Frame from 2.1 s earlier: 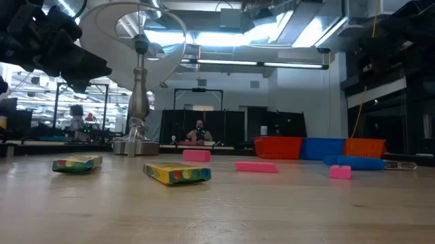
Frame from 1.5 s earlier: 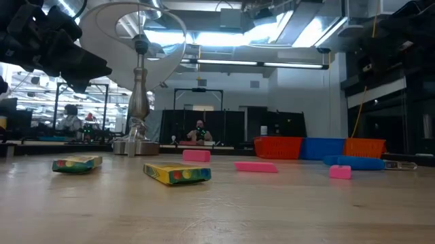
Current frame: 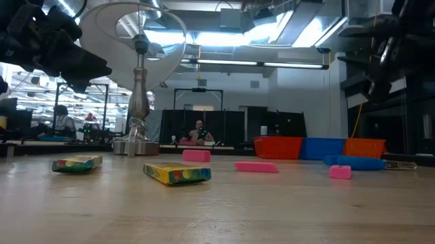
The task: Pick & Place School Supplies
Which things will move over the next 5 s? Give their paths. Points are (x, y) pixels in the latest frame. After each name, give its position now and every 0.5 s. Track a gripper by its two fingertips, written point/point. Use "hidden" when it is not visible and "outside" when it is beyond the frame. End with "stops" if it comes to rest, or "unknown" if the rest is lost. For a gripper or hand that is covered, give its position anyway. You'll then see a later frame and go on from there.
robot's left gripper: (111, 72)/(107, 66) (121, 39)/(120, 28) outside outside outside (15, 20)/(29, 9) (114, 105)/(139, 94) (114, 110)/(137, 106) (118, 125)/(141, 123) (123, 136)/(144, 135) (128, 142)/(133, 142)
robot's right gripper: (343, 34)/(337, 54) outside/(349, 8) outside outside outside outside outside outside outside outside outside

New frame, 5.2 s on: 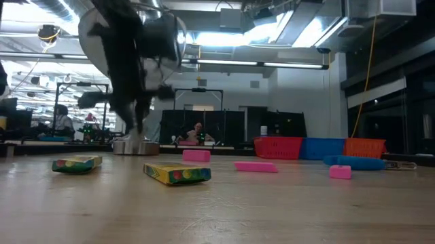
small clear plastic box: (135, 138) hidden hidden hidden hidden hidden hidden hidden hidden hidden (330, 59)
robot's left gripper: (138, 133)/(140, 132) outside outside outside outside outside outside outside outside outside outside
robot's right gripper: outside outside outside outside outside outside outside outside outside outside (313, 67)/(315, 69)

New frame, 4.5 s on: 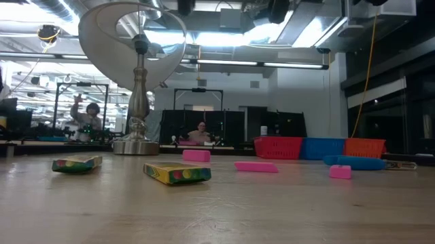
small clear plastic box: hidden (330, 59) (341, 79) (351, 100) (361, 120) (364, 123) (360, 129) (356, 133) hidden hidden hidden
robot's left gripper: outside outside (125, 12)/(129, 0) (129, 9)/outside outside outside outside outside outside outside (70, 27)/(70, 20)
robot's right gripper: outside (313, 67)/(315, 69) (351, 105)/(353, 105) (357, 117)/(358, 117) (357, 118)/(359, 118) (361, 120)/(363, 119) (357, 125)/(360, 124) (355, 126)/(359, 125) (344, 133)/(350, 132) (295, 112)/(301, 113) (288, 60)/(294, 72)

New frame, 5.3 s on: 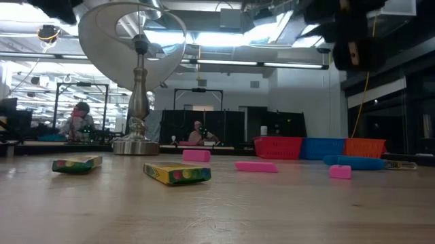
worn green and yellow crayon box: (77, 164) (77, 164) (77, 164) (81, 158) (97, 151) (116, 143) (146, 117) (184, 79) (222, 41) stops
robot's left gripper: (75, 25)/(65, 15) (99, 91)/(51, 91) (95, 142)/(41, 144) (97, 157)/(44, 161) (101, 164)/(54, 170) (102, 163)/(80, 167) (208, 71)/(203, 68) (227, 47)/(225, 44) (229, 45)/(227, 42) (230, 47)/(227, 44) (229, 51)/(227, 49)
robot's right gripper: (288, 18)/(293, 34) outside/(278, 8) outside outside outside outside outside outside/(256, 21) (242, 21)/(252, 47) (234, 24)/(244, 49) (219, 35)/(225, 48)

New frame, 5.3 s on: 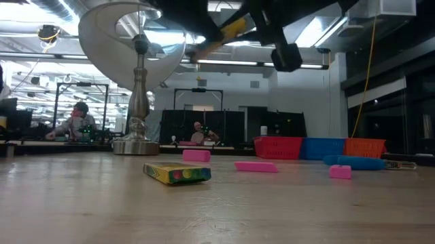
worn green and yellow crayon box: (218, 40) (266, 74) (319, 92) (355, 106) (360, 120) (363, 134) (358, 141) stops
robot's left gripper: (223, 43)/(221, 42) outside outside outside outside outside outside (111, 19)/(116, 7) (106, 68)/(90, 55) (151, 125)/(116, 133) (189, 126)/(158, 131)
robot's right gripper: (218, 31)/(221, 38) (241, 76)/(245, 81) (325, 87)/(330, 87) (353, 104)/(358, 104) (360, 123)/(364, 122) (361, 132)/(369, 130) (339, 117)/(361, 115) (304, 67)/(317, 83) (312, 19)/(321, 44) (309, 12)/(318, 37) (309, 9)/(319, 33)

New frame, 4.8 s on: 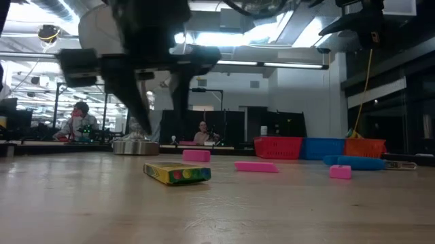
yellow and green crayon box: (177, 174) (177, 174) (177, 174) (177, 174) (177, 170) (206, 118) (234, 65) (243, 49) stops
robot's left gripper: (182, 128)/(151, 134) (198, 136)/(160, 139) (200, 149)/(149, 155) (200, 167)/(150, 175) (184, 180)/(145, 183) (200, 159)/(182, 161) (240, 74)/(241, 69) (247, 53)/(249, 46) stops
robot's right gripper: (309, 9)/(319, 33) (309, 9)/(319, 33) (308, 10)/(318, 34) (308, 11)/(318, 35) (308, 11)/(318, 34) (304, 5)/(315, 29) (293, 2)/(303, 25) (277, 22)/(290, 46) (249, 27)/(261, 52) (249, 33)/(258, 51) (243, 38)/(249, 50)

